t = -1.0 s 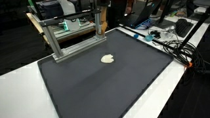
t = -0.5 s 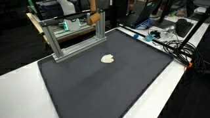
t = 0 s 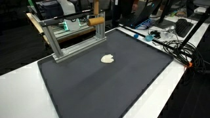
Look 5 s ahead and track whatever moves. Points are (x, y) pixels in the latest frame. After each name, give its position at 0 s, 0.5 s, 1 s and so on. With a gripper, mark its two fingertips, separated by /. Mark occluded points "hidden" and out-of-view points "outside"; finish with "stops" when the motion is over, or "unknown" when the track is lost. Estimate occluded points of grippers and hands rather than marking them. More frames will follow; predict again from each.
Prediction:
wooden dough roller: (96, 17) (94, 19) (92, 20) (91, 20) (90, 20) (89, 22) (88, 22) (89, 23) stops
gripper: outside (94, 2)/(100, 2) (89, 5)/(95, 4) (87, 1)/(92, 0) (85, 3)/(91, 2) (86, 6)/(91, 5) (83, 6)/(93, 5) (81, 7)/(93, 6) (78, 7)/(91, 6) stops

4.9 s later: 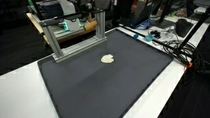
gripper: (78, 7)/(90, 6) (78, 3)/(91, 3) (79, 5)/(91, 4) (79, 6)/(91, 5) (80, 5)/(93, 3) (80, 9)/(92, 8) (79, 8)/(91, 7) (78, 7)/(90, 6) (79, 9)/(92, 6) (79, 8)/(91, 5) (77, 3)/(90, 1)

